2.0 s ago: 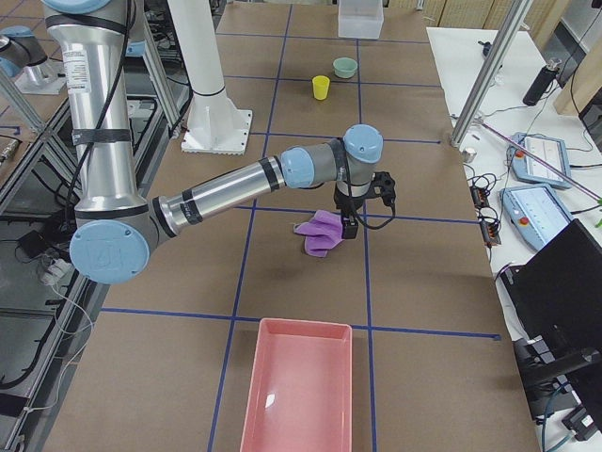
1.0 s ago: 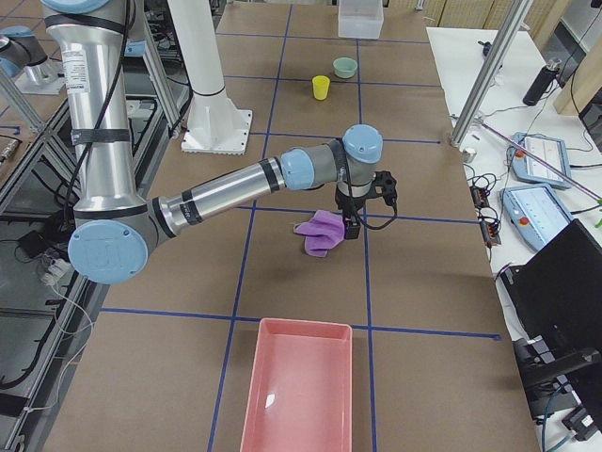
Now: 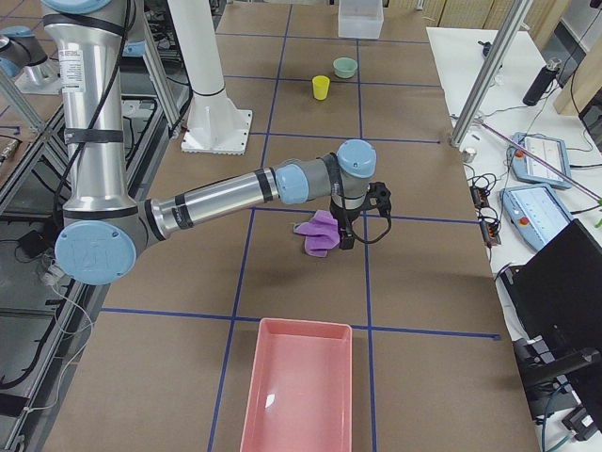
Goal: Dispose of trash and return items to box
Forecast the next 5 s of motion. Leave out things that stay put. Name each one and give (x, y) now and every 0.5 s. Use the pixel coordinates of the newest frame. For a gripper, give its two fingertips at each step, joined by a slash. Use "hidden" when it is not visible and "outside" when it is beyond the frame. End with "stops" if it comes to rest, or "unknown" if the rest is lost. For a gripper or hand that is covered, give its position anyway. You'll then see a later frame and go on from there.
pale green bowl: (345, 67) (345, 67) (345, 67) (347, 61) (350, 50) (353, 39) (354, 23) (354, 5) (357, 4) (358, 12) (358, 20)
robot's left gripper: (335, 0)/(330, 7) (333, 13)/(330, 20) (340, 42)/(339, 50) (341, 54)/(341, 63) (339, 62)/(340, 65) (344, 53)/(344, 53) (353, 17)/(353, 17) (351, 1)/(351, 1) (353, 2)/(353, 2) (354, 7)/(354, 7) (363, 3)/(364, 7)
robot's right gripper: (337, 219)/(343, 246) (334, 219)/(340, 246) (334, 218)/(340, 244) (333, 218)/(339, 244) (331, 219)/(338, 245) (333, 217)/(339, 243) (338, 209)/(344, 235) (343, 206)/(350, 231) (343, 210)/(350, 235) (344, 215)/(352, 240) (346, 220)/(351, 244)

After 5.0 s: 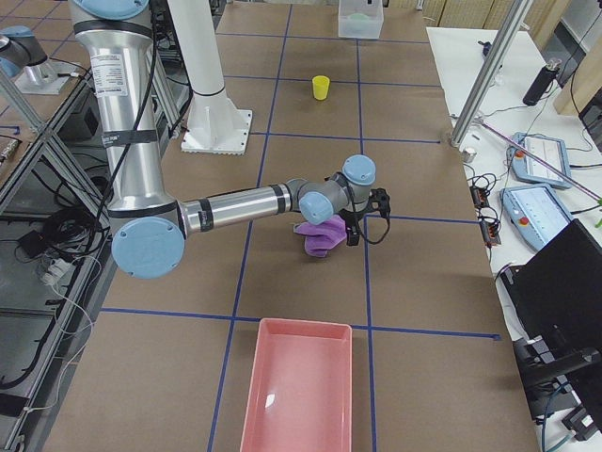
purple cloth: (321, 232) (321, 231) (322, 231) (323, 231) (330, 237) (338, 243) (339, 251) (329, 274) (312, 321) (296, 368) (293, 385)
yellow cup: (321, 88) (321, 88) (321, 88) (321, 88) (321, 88) (321, 88) (320, 88) (323, 83) (335, 66) (347, 50) (359, 25)
robot's left gripper: (363, 3)/(365, 7) (368, 2)/(374, 6) (364, 17)/(372, 20) (349, 41)/(357, 46) (321, 67)/(327, 75) (310, 74)/(314, 82) (311, 77)/(314, 84) (313, 82)/(314, 84) (318, 79)/(318, 79) (341, 48)/(341, 48) (362, 7)/(362, 7)
robot's right gripper: (345, 220)/(351, 244) (335, 223)/(339, 245) (332, 231)/(334, 244) (336, 231)/(336, 232) (347, 215)/(347, 216) (351, 225)/(351, 226) (345, 237)/(345, 239) (334, 258)/(335, 259) (317, 309)/(317, 310) (302, 362)/(302, 363) (300, 382)/(300, 383)

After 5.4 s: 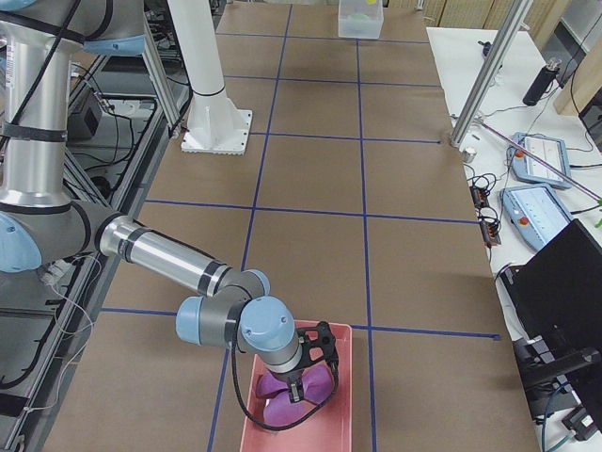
yellow cup: (371, 0) (362, 2) (354, 3) (348, 5) stops
robot's left gripper: outside outside outside outside outside outside outside/(353, 2) (348, 4)/(348, 13) stops
robot's right gripper: (298, 380)/(299, 383) (305, 360)/(313, 390) (316, 347)/(327, 385) (332, 329)/(343, 366) (355, 273)/(362, 306) (355, 233)/(358, 263) (351, 233)/(354, 263) stops

